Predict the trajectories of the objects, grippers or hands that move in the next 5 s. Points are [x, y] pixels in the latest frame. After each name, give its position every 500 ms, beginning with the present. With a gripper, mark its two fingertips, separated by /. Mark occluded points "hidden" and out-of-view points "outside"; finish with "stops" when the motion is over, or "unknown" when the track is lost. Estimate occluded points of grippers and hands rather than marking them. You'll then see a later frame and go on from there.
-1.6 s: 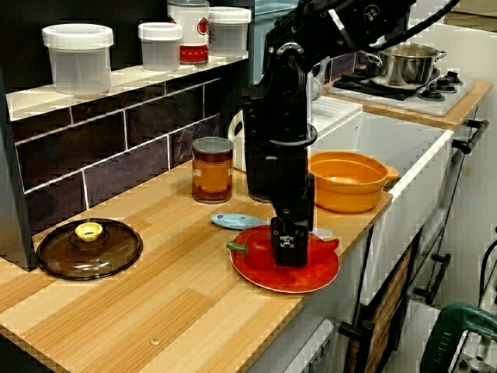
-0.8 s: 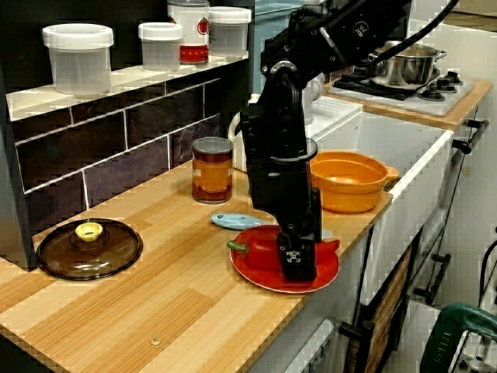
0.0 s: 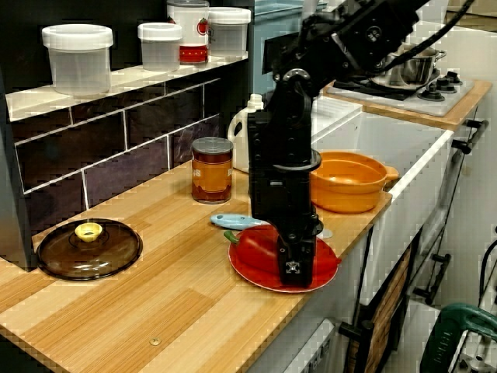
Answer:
red pepper: [278, 252] [259, 228] [241, 204] [283, 168] [317, 149] [340, 153] [362, 158] [355, 162] [348, 167] stops
red plate: [283, 258] [270, 258] [257, 258] stops
black robot gripper: [296, 284]/[304, 256] [277, 257]/[286, 232] [259, 229]/[267, 207] [298, 191]/[306, 171] [330, 170]/[338, 151] [351, 173]/[359, 155] [372, 176]/[381, 158] [365, 178]/[375, 157] [358, 181]/[370, 157] [351, 169]/[364, 141] [343, 147]/[357, 115]

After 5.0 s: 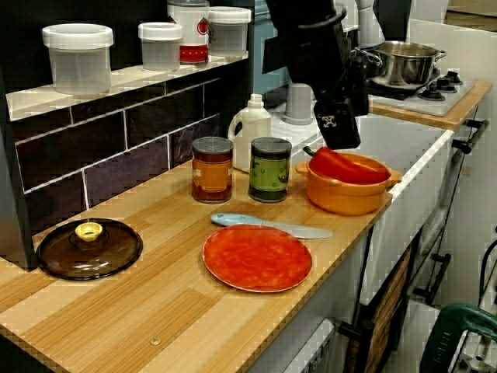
red plate: [257, 258] [257, 258] [257, 258] [257, 258] [257, 258] [257, 258] [257, 255] [255, 246] [254, 237] [249, 246] [244, 255]
knife with light blue handle: [271, 226] [271, 226] [271, 226] [271, 226] [271, 226] [271, 226] [271, 226] [271, 227] [270, 227] [276, 208] [283, 189]
black robot gripper: [343, 147]/[357, 115] [314, 173]/[325, 142] [285, 199]/[293, 168] [272, 214]/[278, 183] [269, 222]/[276, 191] [252, 227]/[258, 196] [241, 231]/[247, 202] [241, 233]/[246, 210] [241, 235]/[245, 218] [245, 221]/[250, 205] [250, 206]/[255, 192]

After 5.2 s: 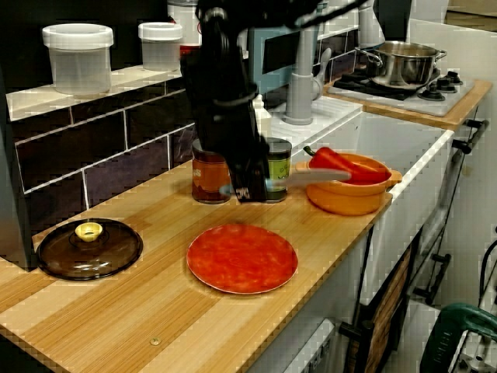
knife with light blue handle: [285, 182] [285, 144] [277, 115] [258, 100] [217, 126] [213, 164] [210, 202] [218, 221] [233, 229] [228, 234] [224, 239]
black robot gripper: [252, 200]/[257, 186] [250, 165]/[255, 151] [239, 138]/[245, 125] [217, 125]/[224, 112] [175, 154]/[185, 141] [172, 190]/[182, 176] [170, 227]/[180, 212] [180, 245]/[189, 230] [200, 251]/[207, 235] [202, 256]/[209, 236] [204, 261]/[211, 236]

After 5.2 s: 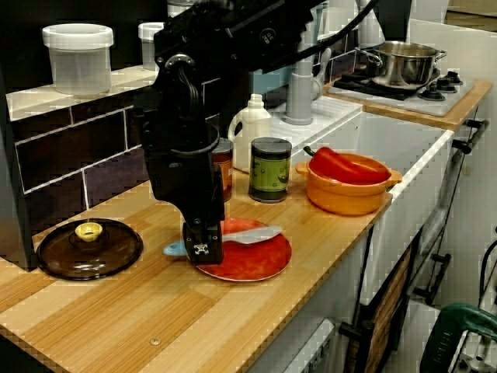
black robot gripper: [205, 263]/[212, 236] [214, 228]/[223, 194] [211, 211]/[229, 180] [219, 208]/[242, 178] [235, 214]/[262, 183] [257, 212]/[286, 185] [279, 210]/[310, 186] [292, 222]/[322, 198] [297, 244]/[326, 217] [305, 259]/[330, 232] [317, 250]/[335, 232]

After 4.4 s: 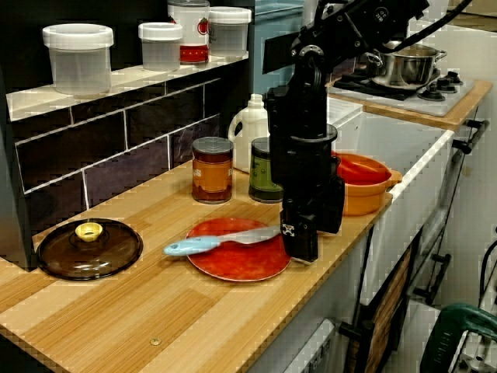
red pepper: [346, 169] [346, 169] [346, 169] [346, 168] [347, 166] [365, 164] [376, 163] stops
orange pot: [348, 183] [348, 183] [348, 183] [348, 183] [349, 181] [368, 180] [380, 179] stops
green can: [269, 169] [269, 169] [269, 169] [269, 169] [269, 169] [269, 169] [267, 170] [263, 170] stops
black robot gripper: [302, 261]/[329, 232] [314, 252]/[334, 232] [327, 243]/[338, 232] [333, 234]/[341, 227] [335, 225]/[343, 218] [333, 212]/[340, 206] [328, 205]/[336, 199] [321, 207]/[328, 201] [313, 209]/[321, 203] [303, 181]/[311, 176] [294, 153]/[301, 148]

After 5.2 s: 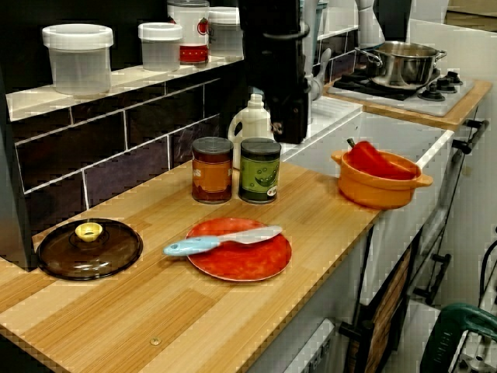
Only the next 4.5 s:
black robot gripper: [290, 142]/[297, 138] [291, 124]/[304, 112] [292, 106]/[310, 86] [282, 109]/[302, 92] [271, 112]/[295, 97] [263, 116]/[289, 103] [262, 123]/[287, 109] [261, 130]/[285, 115] [269, 136]/[291, 119] [279, 141]/[300, 123]

